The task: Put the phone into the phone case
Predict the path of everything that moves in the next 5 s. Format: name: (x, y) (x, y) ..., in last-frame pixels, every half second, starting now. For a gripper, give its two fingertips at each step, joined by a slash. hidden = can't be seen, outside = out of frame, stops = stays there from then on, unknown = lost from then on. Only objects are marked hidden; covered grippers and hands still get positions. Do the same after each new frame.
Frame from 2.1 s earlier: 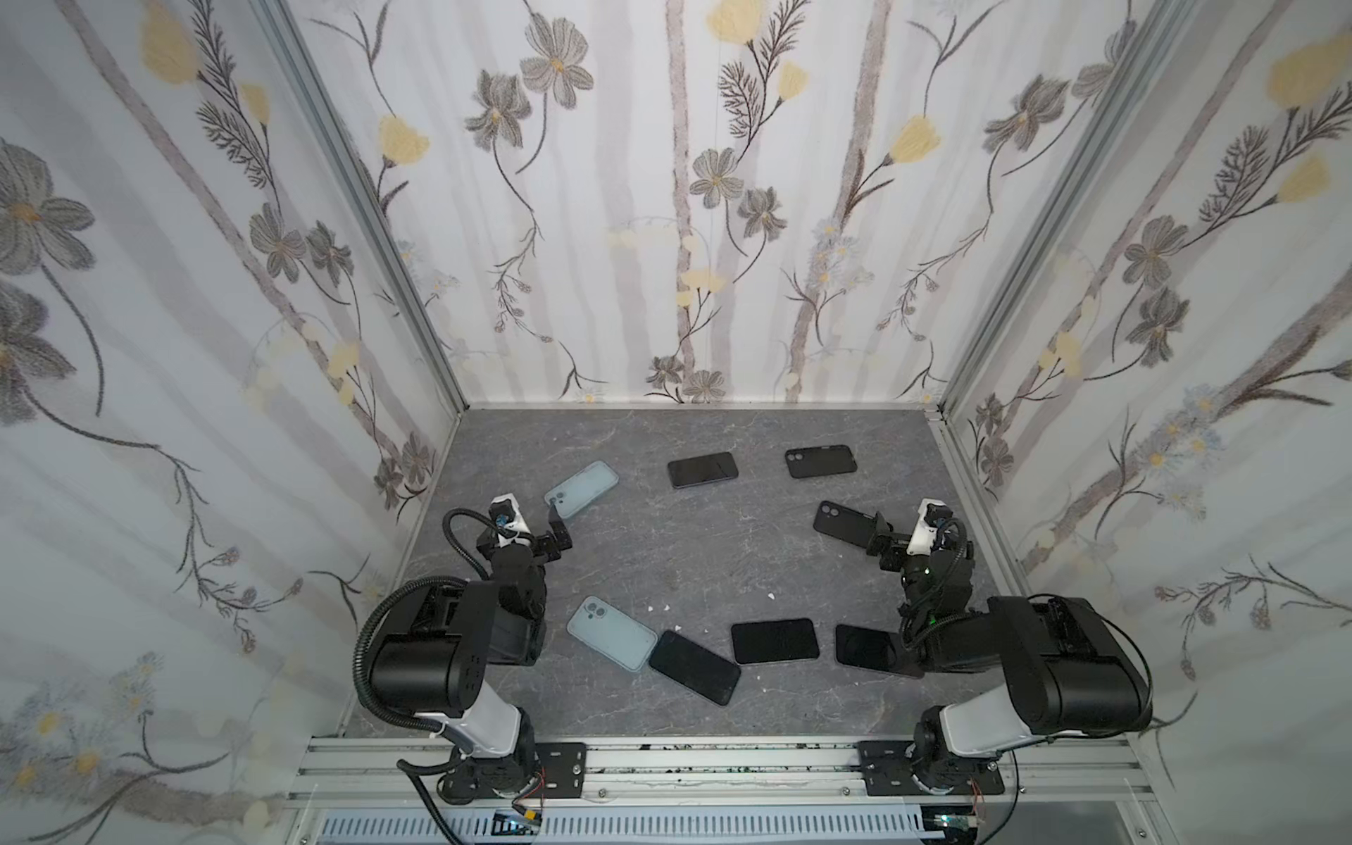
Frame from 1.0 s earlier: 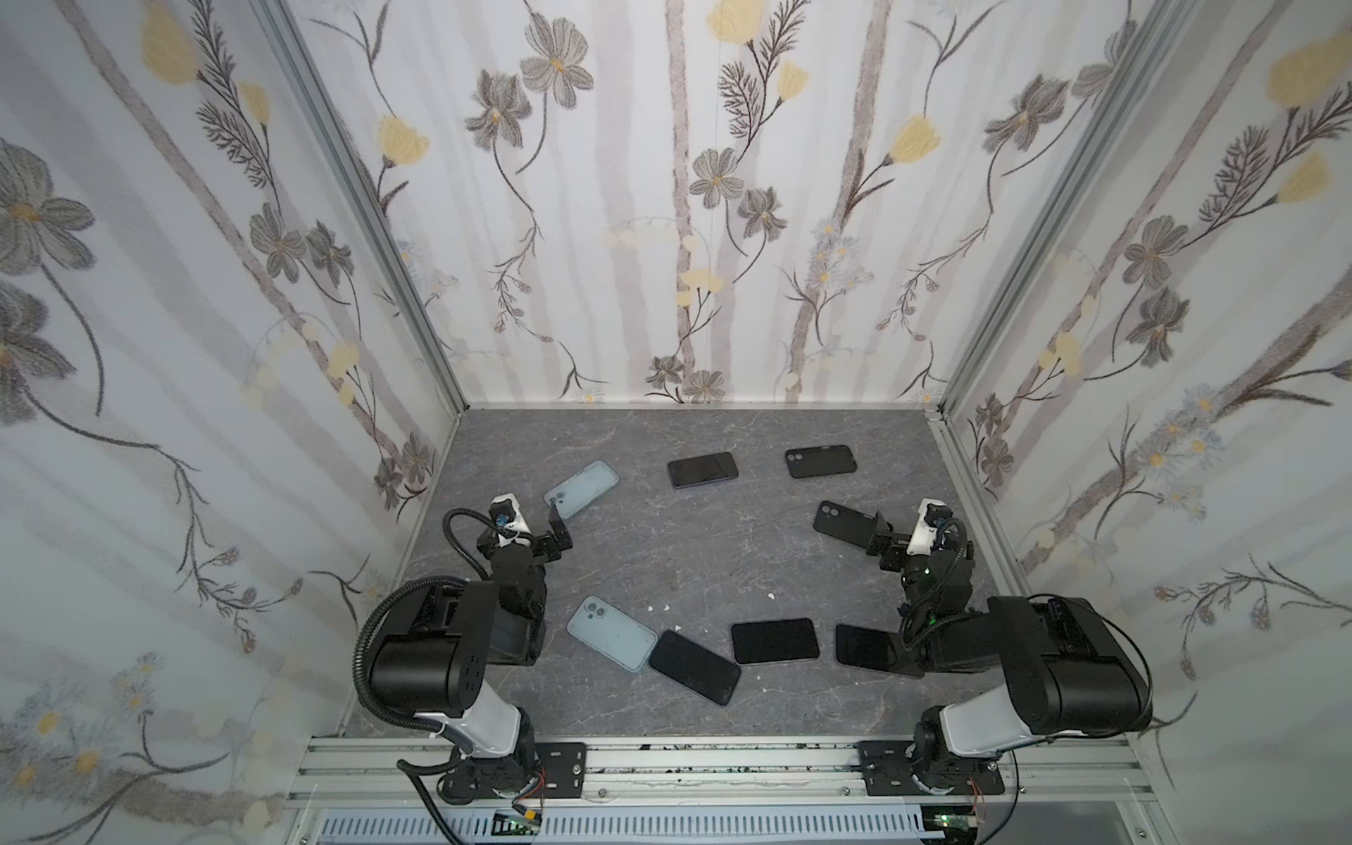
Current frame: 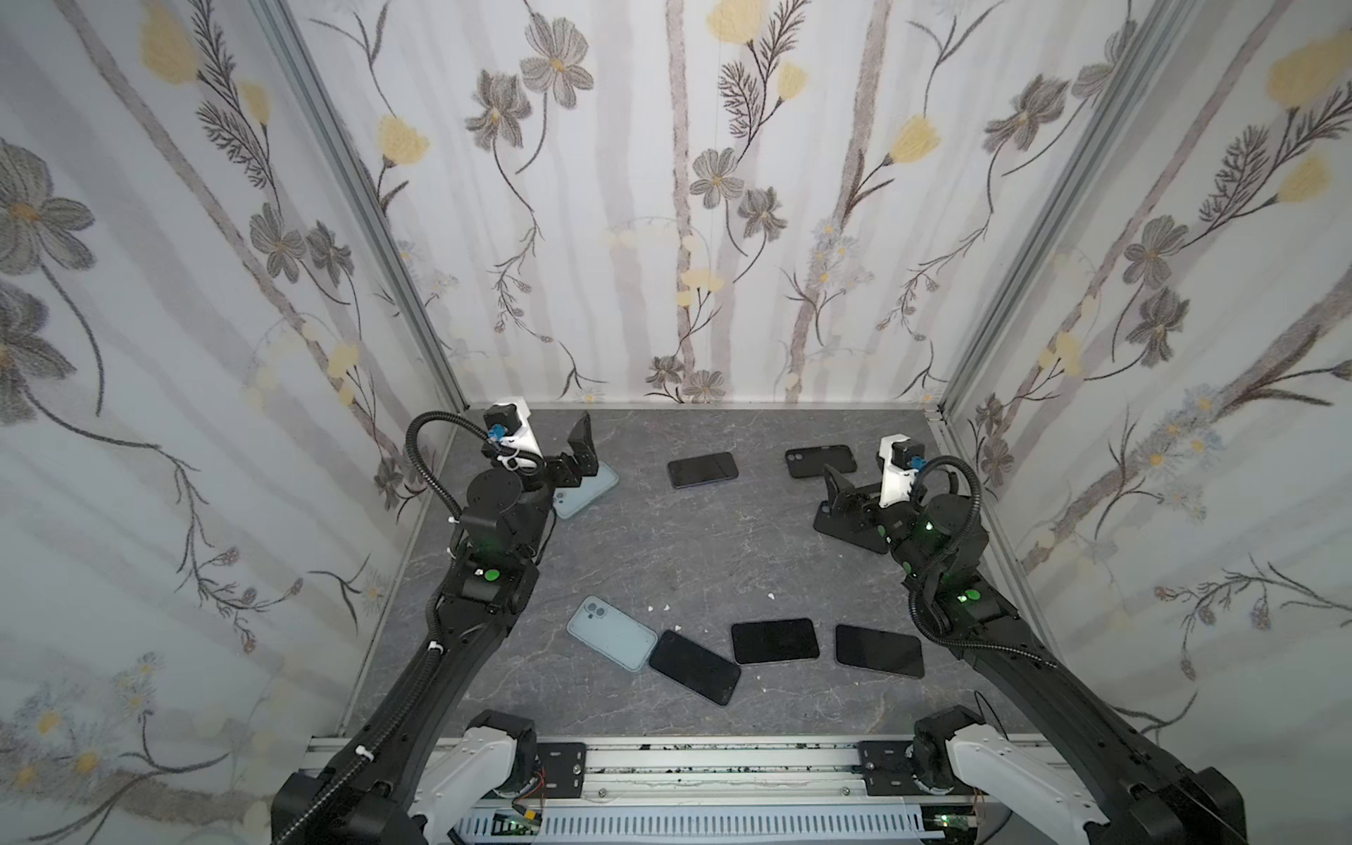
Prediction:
robot's left gripper: (524, 418)/(584, 415) (571, 499)/(625, 493) (573, 588)/(624, 577) (588, 612)/(637, 603) (591, 615)/(640, 608) (592, 617)/(641, 609) (591, 617)/(641, 610) (590, 618)/(640, 610) (590, 618)/(640, 610) (589, 617)/(639, 609) (589, 607)/(640, 598)
robot's right gripper: (824, 468)/(873, 456) (710, 623)/(733, 574) (701, 686)/(722, 627) (702, 702)/(724, 644) (704, 708)/(726, 650) (701, 694)/(727, 642) (696, 698)/(722, 648) (696, 695)/(717, 651) (698, 687)/(714, 653) stops

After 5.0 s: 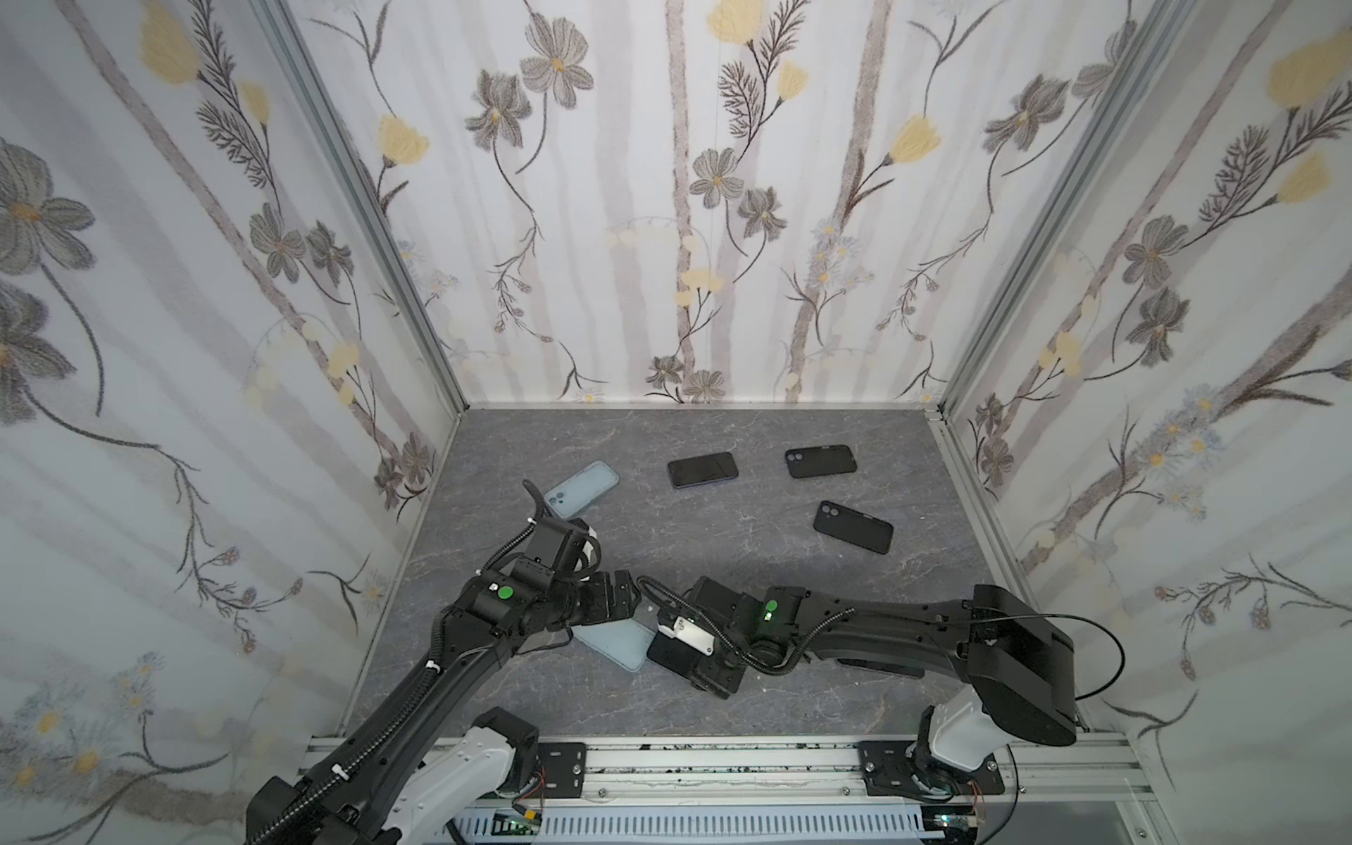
black smartphone: (691, 661) (699, 619) (705, 606) (701, 608) (698, 611) (698, 596) (696, 545) (709, 461) (731, 463) (736, 473) (742, 470)
robot's left gripper: (589, 607)/(640, 598) (622, 586)/(660, 574) (654, 584)/(673, 575) (668, 592)/(679, 586) (674, 597)/(676, 596) (672, 595)/(674, 595) (668, 534)/(669, 533) (672, 451)/(673, 451) (686, 453)/(686, 453) (692, 462)/(692, 463) (686, 444)/(690, 462)
robot's right gripper: (696, 682)/(712, 647) (702, 646)/(719, 611) (708, 635)/(723, 598) (704, 633)/(718, 595) (701, 640)/(714, 601) (699, 639)/(719, 585) (721, 551)/(766, 505) (798, 467)/(817, 455) (780, 479)/(780, 464) (776, 479)/(775, 477) (776, 478)/(776, 476)

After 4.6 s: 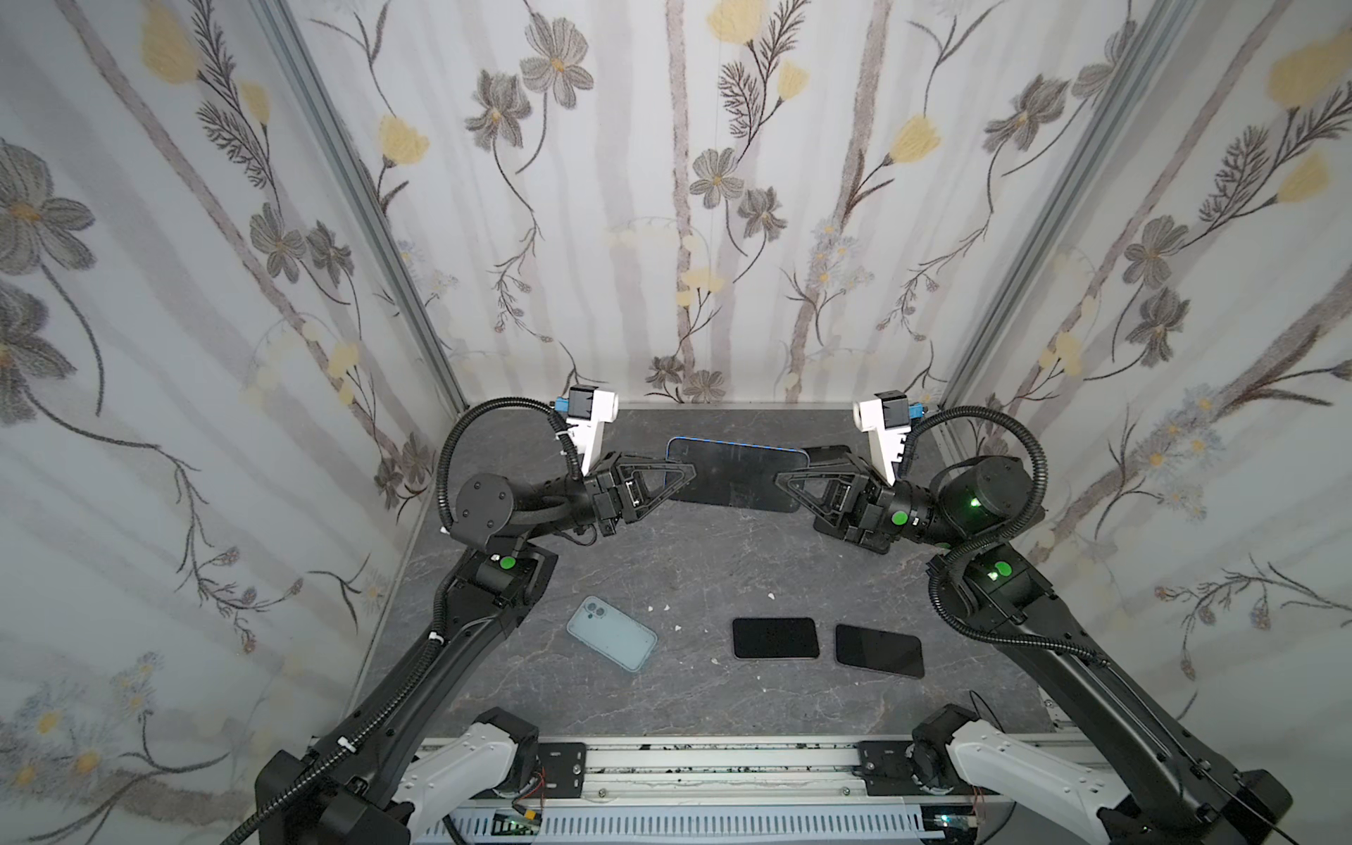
black smartphone: (737, 475) (743, 469) (752, 480) (760, 497) (764, 507) (768, 511) (771, 510) (770, 504) (743, 515) (693, 558) (674, 579)
light blue phone case: (613, 634) (613, 634) (613, 634) (613, 634) (615, 635) (628, 633) (652, 614) (667, 596) stops
robot's left gripper: (692, 462)/(691, 464) (675, 432)/(685, 450) (631, 545)/(657, 539) (637, 652)/(665, 642) (644, 652)/(666, 645) (666, 627)/(686, 617) (695, 590)/(714, 580) (698, 562)/(721, 554) (608, 534)/(632, 521) (603, 581)/(624, 567) (612, 593)/(631, 579)
robot's right gripper: (776, 479)/(775, 478) (778, 475)/(778, 474) (782, 476)/(783, 476) (783, 502)/(785, 502) (787, 511)/(789, 511) (789, 511)/(791, 511) (793, 510)/(795, 510) (794, 500)/(796, 500) (750, 514)/(753, 514) (709, 551)/(711, 552) (689, 571)/(691, 572)

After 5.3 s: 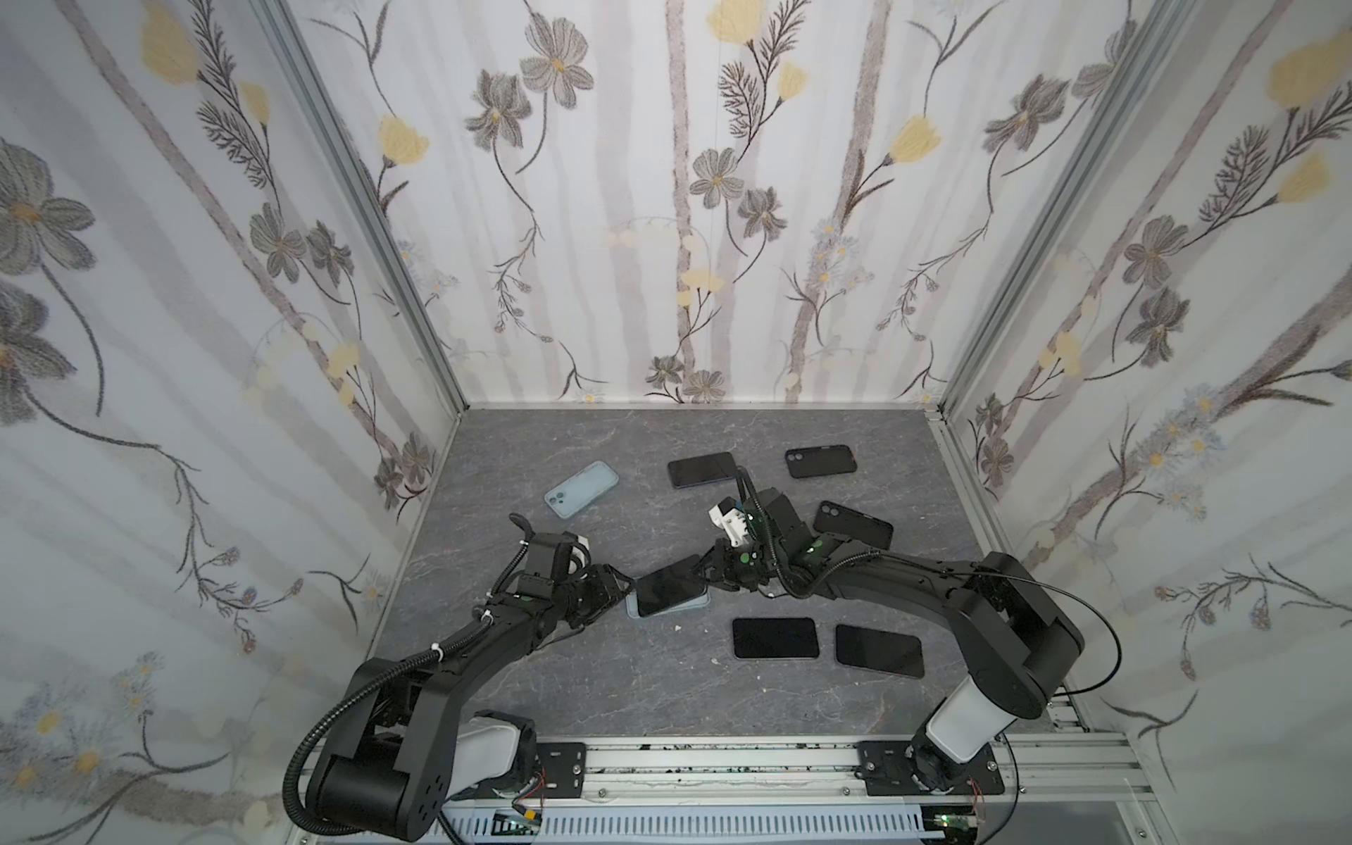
robot's right gripper: (688, 575)/(690, 576) (685, 575)/(687, 576) (683, 580)/(685, 581) (682, 582)/(684, 582) (682, 584)/(684, 584) (682, 584)/(687, 586) (688, 590)/(701, 594) (692, 587)/(708, 590) (699, 593)/(710, 595) stops

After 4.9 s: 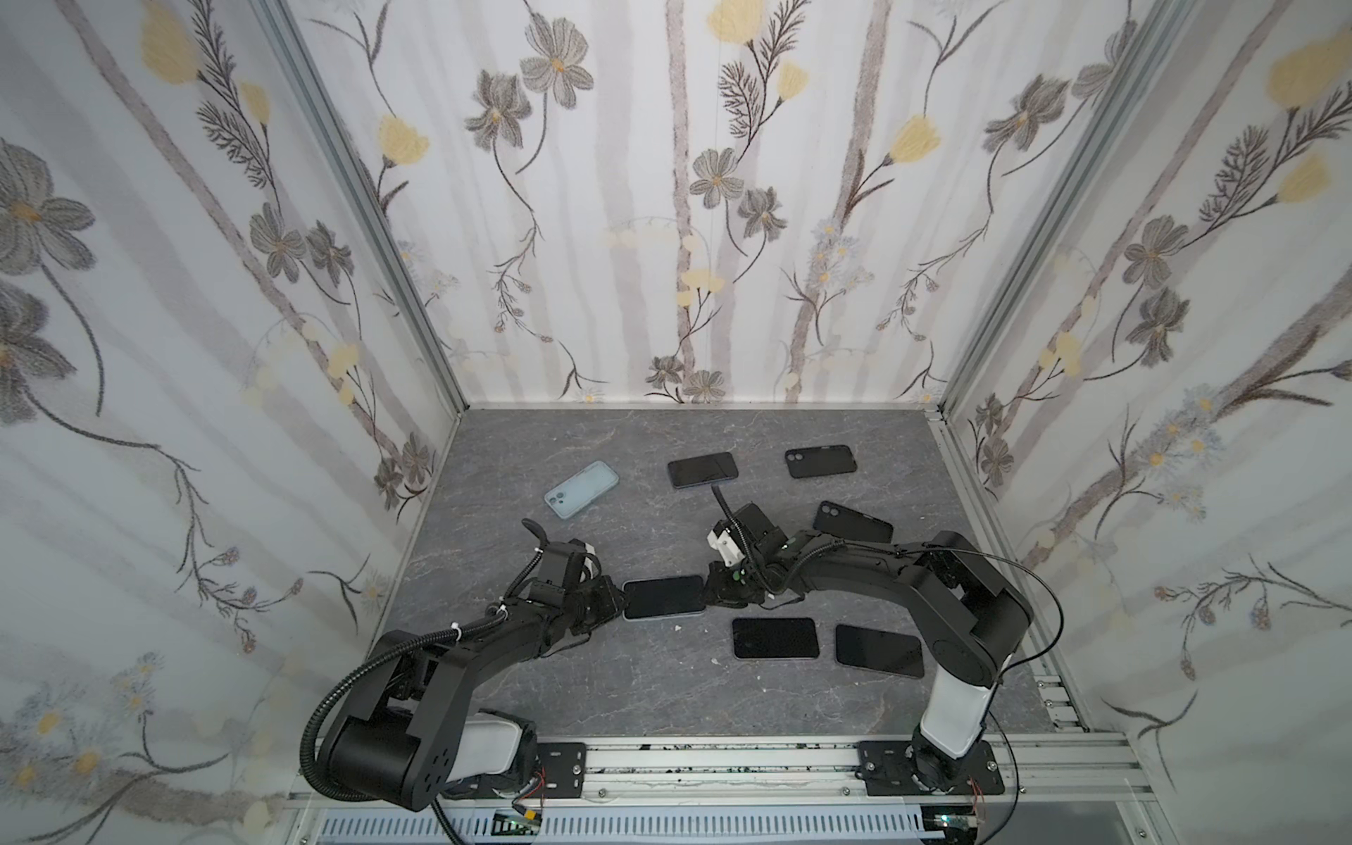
robot's left gripper: (621, 606)/(627, 603) (619, 607)/(625, 603) (619, 607)/(625, 604) (619, 607)/(626, 604) (612, 601)/(622, 595) (616, 599)/(628, 592) (619, 595)/(629, 589) (620, 594)/(630, 589) (620, 595)/(630, 589) (621, 595)/(630, 589) (610, 562)/(622, 556)
robot's right gripper: (699, 601)/(705, 601) (703, 603)/(710, 603) (703, 606)/(705, 606) (705, 609)/(707, 608) (693, 580)/(704, 578) (703, 563)/(709, 562) (699, 574)/(705, 573) (700, 581)/(704, 581) (701, 587)/(704, 586) (700, 589)/(704, 587) (678, 550)/(690, 543)

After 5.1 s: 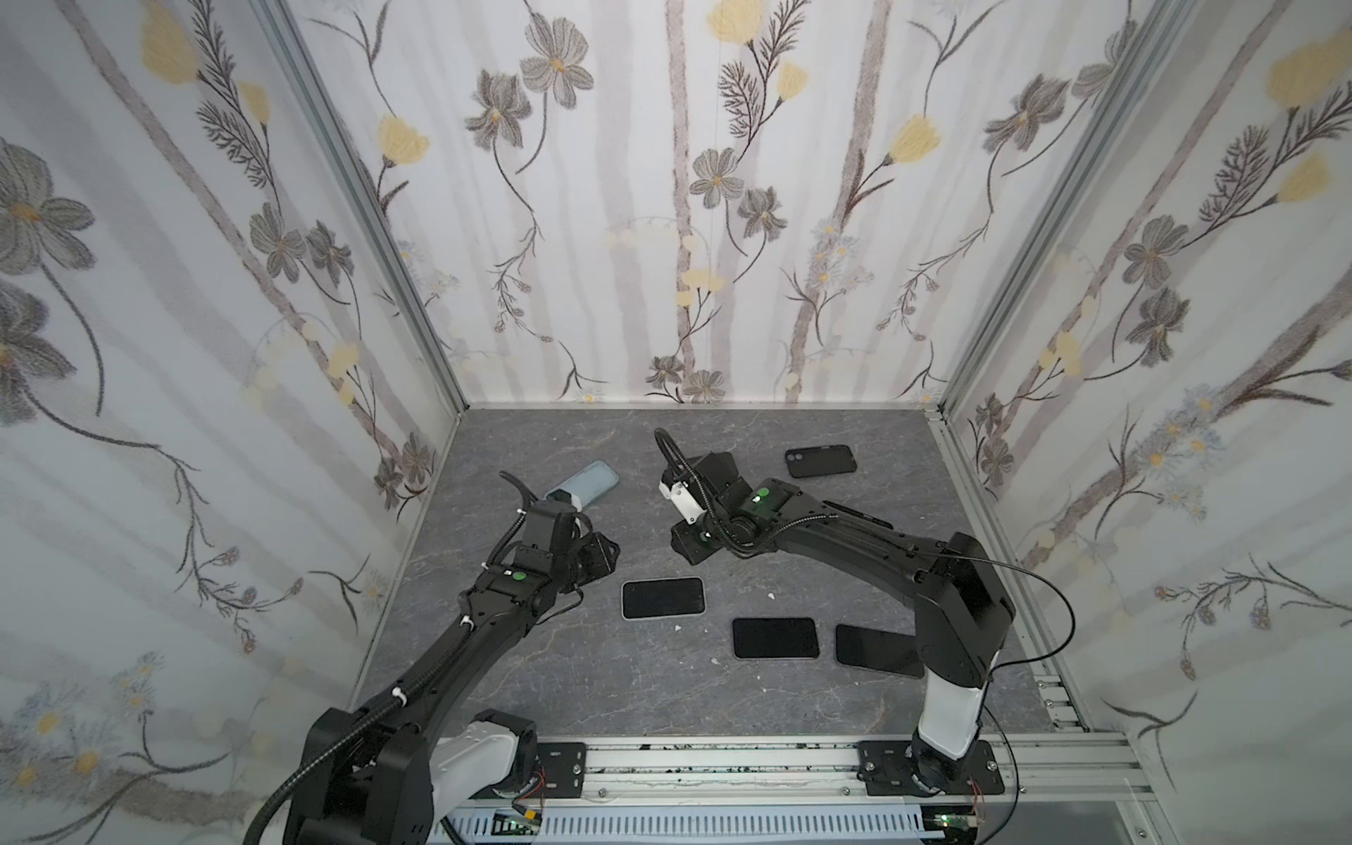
black smartphone: (663, 596) (663, 596) (663, 596) (663, 596) (665, 587) (667, 578) (661, 564) (657, 537) (655, 528) stops
light blue phone case: (663, 598) (663, 598) (663, 598) (663, 598) (665, 589) (667, 580) (661, 566) (657, 539) (655, 530) (654, 525) (652, 519)
robot's left gripper: (603, 555)/(617, 549) (580, 558)/(602, 550) (572, 579)/(599, 567) (570, 590)/(598, 576) (569, 590)/(598, 576) (569, 591)/(598, 576) (570, 590)/(598, 575) (572, 587)/(599, 572) stops
robot's right gripper: (673, 546)/(689, 536) (654, 579)/(670, 540) (663, 606)/(672, 557) (666, 616)/(672, 567) (664, 622)/(669, 574) (668, 605)/(676, 569) (650, 576)/(675, 550) (641, 539)/(674, 528) (637, 521)/(673, 515) (641, 502)/(673, 499) (636, 464)/(672, 464)

